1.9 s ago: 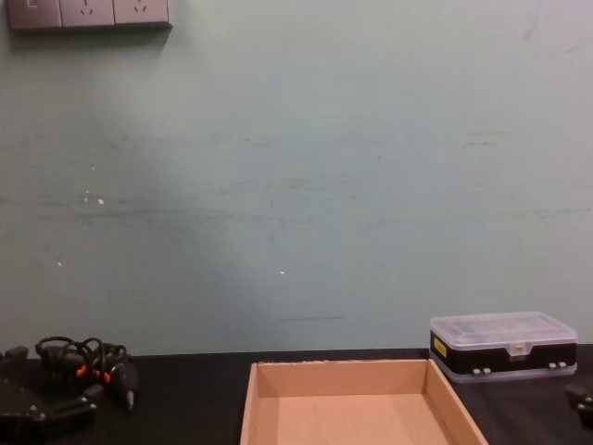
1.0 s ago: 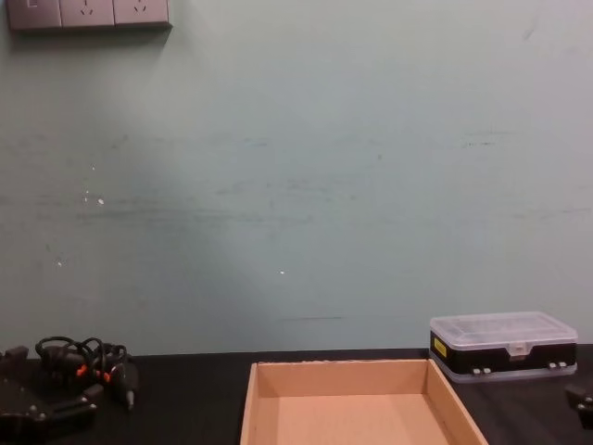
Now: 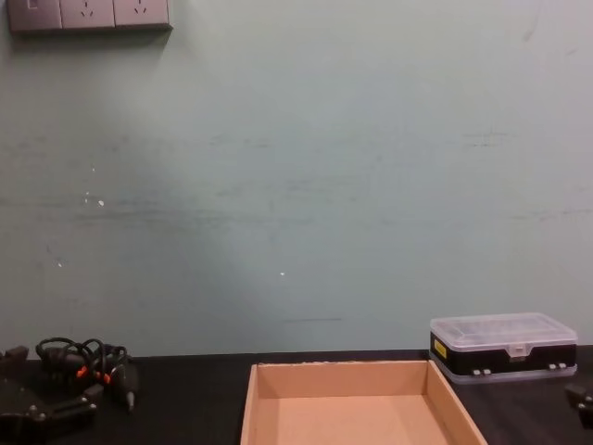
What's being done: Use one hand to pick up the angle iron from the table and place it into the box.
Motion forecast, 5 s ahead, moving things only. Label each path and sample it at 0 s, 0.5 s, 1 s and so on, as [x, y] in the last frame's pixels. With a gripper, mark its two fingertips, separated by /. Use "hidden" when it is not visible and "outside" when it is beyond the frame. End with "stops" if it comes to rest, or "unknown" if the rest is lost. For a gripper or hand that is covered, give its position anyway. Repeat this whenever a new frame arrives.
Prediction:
robot's right gripper: [575, 396]/outside outside outside outside outside outside outside outside outside outside outside

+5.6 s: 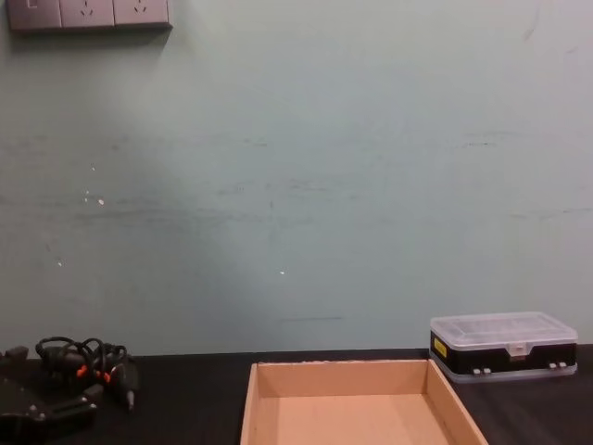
silver angle iron: hidden [523, 443] [485, 403] [443, 382] [428, 395] [412, 409] [410, 424] [410, 431] stops
robot's right gripper: outside outside [489, 391]/[495, 383] [447, 369]/[454, 362] [426, 382]/[433, 376] [415, 399]/[422, 393] [406, 407]/[421, 394] [401, 400]/[438, 370] [417, 354]/[469, 322] [438, 383]/[490, 342] outside/[482, 423]

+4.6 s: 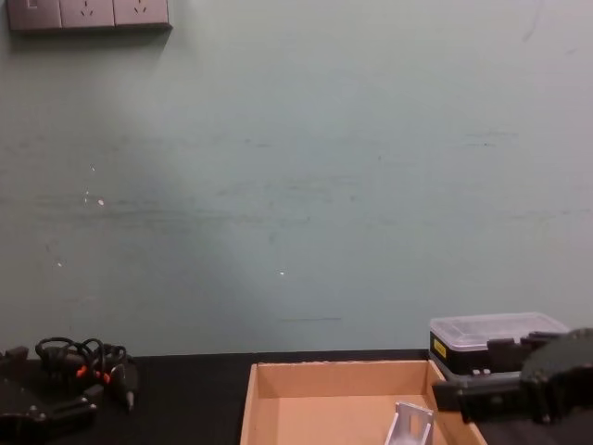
silver angle iron: hidden hidden hidden hidden hidden hidden hidden hidden hidden [392, 373] [354, 378]
robot's right gripper: [440, 397]/[492, 353] outside/[477, 443] outside outside outside outside outside outside outside [393, 384]/[399, 380] [352, 384]/[357, 380]

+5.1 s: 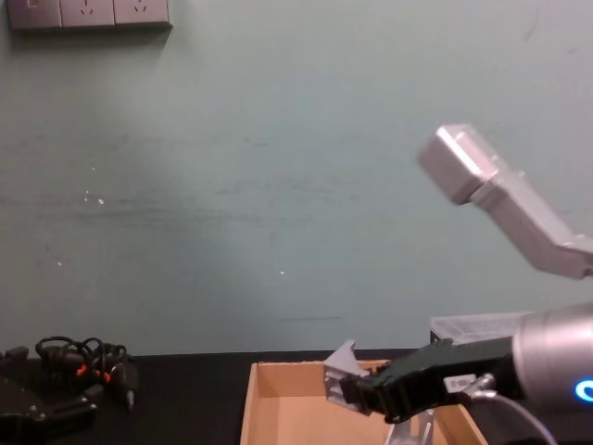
silver angle iron: [347, 379] [340, 413] [338, 432] [338, 443] stops
robot's right gripper: [347, 390]/[352, 386] [339, 423]/[344, 419] [341, 431]/[349, 426] [327, 430]/[358, 408] [328, 404]/[382, 369] [339, 400]/[397, 360] outside/[360, 438] outside outside outside outside

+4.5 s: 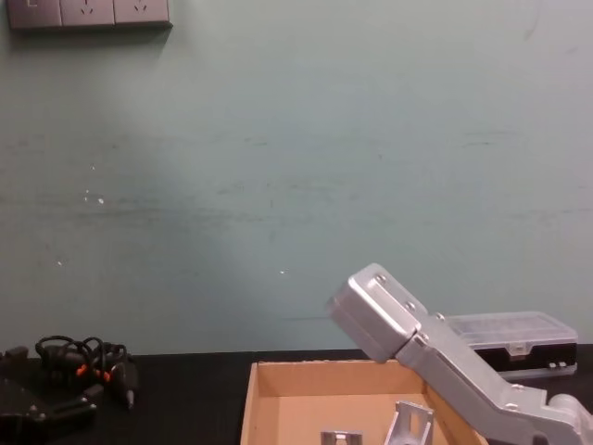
silver angle iron: hidden hidden hidden hidden hidden [310, 404] [378, 350] [376, 367] [361, 379] [352, 390] [344, 406]
robot's right gripper: outside outside outside outside outside [343, 391]/[348, 387] [422, 342]/[427, 339] [399, 362]/[403, 358] [381, 372]/[385, 369] [371, 384]/[375, 381] [368, 389]/[380, 380]

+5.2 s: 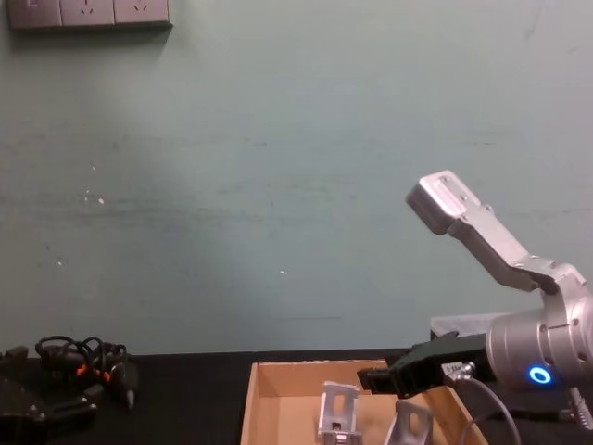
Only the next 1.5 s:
robot's right gripper: [365, 379]/[387, 364] [371, 350]/[420, 320] [444, 355]/[504, 313] [483, 363]/[546, 322]

